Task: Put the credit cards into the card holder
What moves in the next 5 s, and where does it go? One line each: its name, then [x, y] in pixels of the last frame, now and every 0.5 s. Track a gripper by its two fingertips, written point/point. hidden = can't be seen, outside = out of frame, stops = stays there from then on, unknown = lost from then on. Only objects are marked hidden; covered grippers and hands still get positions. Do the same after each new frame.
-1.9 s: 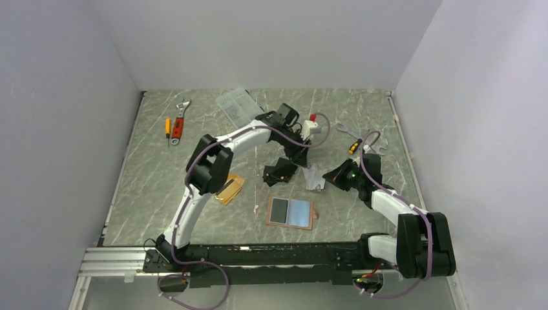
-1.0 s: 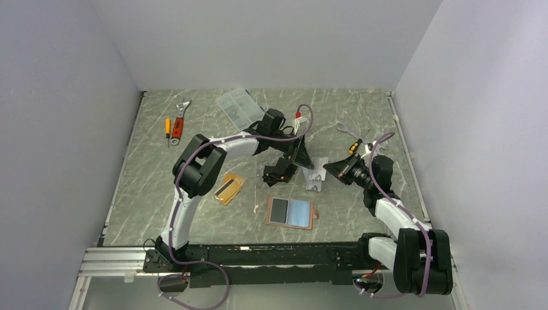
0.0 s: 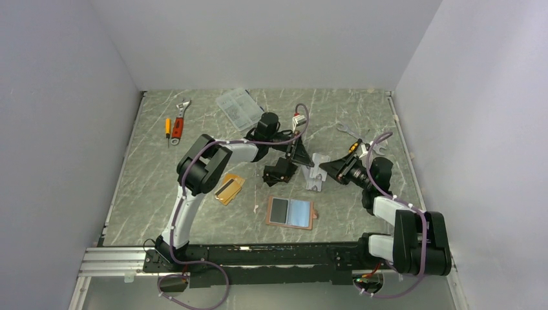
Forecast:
silver credit card: [319, 166] [319, 167] [317, 169] [317, 169] [319, 168] [325, 169] [328, 176] [331, 184] [323, 196] [311, 211] [313, 215]
robot's left gripper: [314, 166]/[314, 166] [314, 166]/[315, 164] [315, 166]/[315, 165] [312, 169]/[312, 168] [311, 169]/[311, 168] [304, 165]/[304, 165] [312, 165]/[312, 165] [310, 173]/[312, 173] [305, 168]/[312, 170] [286, 173]/[291, 179] [262, 205]/[266, 209]
robot's right gripper: [320, 164]/[321, 167] [319, 165]/[319, 165] [317, 167]/[317, 168] [318, 166]/[318, 167] [320, 165]/[321, 166] [325, 167]/[326, 167] [332, 174]/[332, 174] [333, 181]/[333, 182] [329, 188]/[329, 188] [308, 207]/[308, 208] [314, 214]/[314, 214]

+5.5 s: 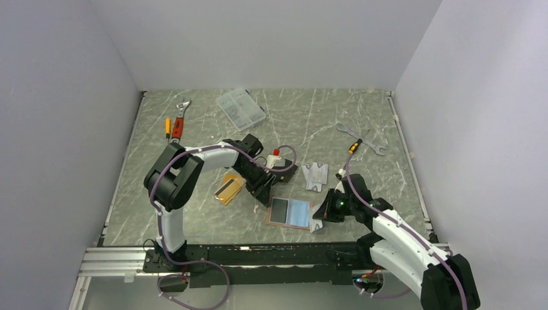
silver credit card: [315, 219] [313, 219] [312, 218] [308, 218] [305, 215] [301, 210] [297, 202] [292, 189] [288, 176] [286, 175] [286, 181]
robot's left gripper: [266, 201]/[269, 206] [266, 201]/[270, 205] [267, 200]/[270, 205] [267, 200]/[270, 205] [267, 198]/[270, 202] [267, 194]/[269, 199] [268, 183]/[270, 192] [280, 181]/[281, 183] stops
robot's right gripper: [314, 216]/[314, 216] [311, 216]/[311, 216] [310, 213]/[310, 213] [306, 214]/[306, 214] [305, 214]/[306, 214] [307, 193]/[307, 193] [292, 199]/[293, 199] [288, 178]/[288, 178] [286, 172]/[286, 172] stops

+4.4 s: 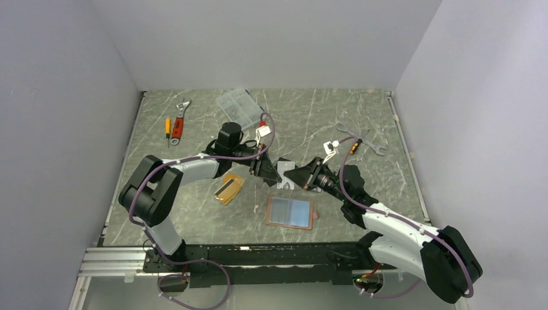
silver credit card: [286, 175] [285, 177] [289, 192] [293, 201] [296, 209] [297, 214] [296, 214] [295, 214] stops
robot's left gripper: [281, 180]/[281, 180] [280, 183]/[280, 183] [278, 181]/[279, 184] [266, 202]/[268, 206] [267, 206]/[268, 209] stops
robot's right gripper: [285, 172]/[285, 172] [290, 173]/[291, 173] [293, 186]/[293, 186] [301, 216]/[301, 216] [301, 208]/[301, 208] [299, 208]/[299, 208] [298, 208]/[298, 208] stops

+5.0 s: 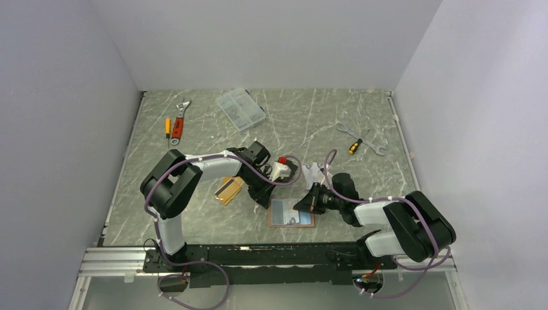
robot's left gripper: [268, 207]/[268, 207] [267, 208]/[267, 208] [267, 207]/[267, 207] [267, 209]/[267, 209] [269, 208]/[269, 208] [266, 204]/[266, 204] [261, 189]/[261, 189] [279, 155]/[281, 157] [284, 139]/[293, 154] [289, 150]/[298, 162] [299, 158]/[308, 170]
robot's right gripper: [294, 207]/[294, 207] [287, 207]/[290, 208] [276, 209]/[289, 208] [268, 212]/[288, 209] [267, 216]/[287, 209] [270, 215]/[288, 209] [271, 207]/[295, 199] [309, 163]/[331, 170] [318, 160]/[335, 171] [319, 161]/[336, 171] [322, 166]/[333, 175]

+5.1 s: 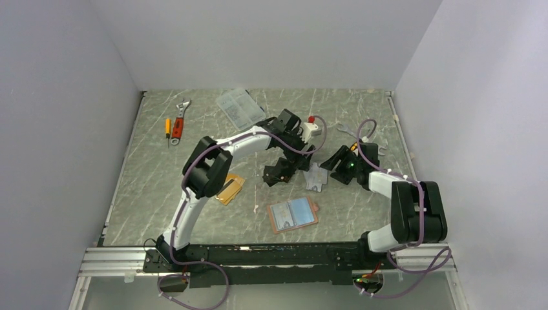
silver credit card with black stripe: [319, 176] [319, 176] [319, 176] [319, 175] [319, 171] [318, 165] [317, 162] stops
silver credit card: [313, 176] [313, 176] [313, 176] [313, 176] [313, 175] [313, 171] [313, 168] [312, 169] [309, 171] [304, 171] [300, 169]
robot's left gripper: [300, 157]/[309, 170] [306, 158]/[314, 172] [309, 159]/[316, 174] [306, 158]/[314, 173] [300, 154]/[309, 164] [303, 164]/[310, 164] [312, 158]/[313, 157] stops
robot's right gripper: [322, 165]/[331, 174] [322, 168]/[327, 174] [322, 173]/[326, 177] [324, 174]/[324, 174] [325, 172]/[325, 172] [323, 167]/[323, 168] [320, 167]/[321, 167] [318, 163]/[319, 165] [318, 166]/[321, 169] [312, 165]/[315, 168] [322, 153]/[325, 157]

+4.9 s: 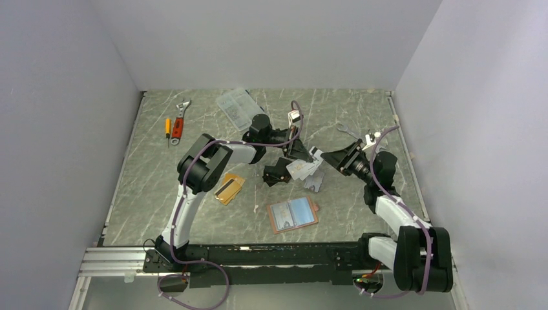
silver credit card with black stripe: [314, 159] [316, 159] [323, 162] [335, 163] [332, 168] [309, 194] [302, 207] [300, 207] [302, 198] hidden [301, 184]
silver credit card: [300, 169] [300, 170] [302, 173] [291, 200] [290, 202] [289, 202] [289, 202] [290, 202] [291, 200] hidden hidden
robot's left gripper: [312, 161]/[312, 161] [313, 161]/[313, 161] [315, 165]/[315, 164] [315, 165]/[315, 164] [319, 162]/[321, 161] [299, 154]/[306, 156] [282, 174]/[289, 179] [269, 193]/[271, 205] [280, 206]/[277, 223] [288, 210]/[284, 229] [288, 213]/[281, 231]
robot's right gripper: [322, 154]/[325, 157] [322, 151]/[322, 151] [332, 153]/[332, 153] [347, 155]/[347, 155] [346, 157]/[346, 158] [312, 183]/[312, 183] [304, 198]/[304, 198] [304, 194]/[304, 194] [305, 185]/[305, 185] [306, 188]/[306, 188] [305, 177]/[305, 177]

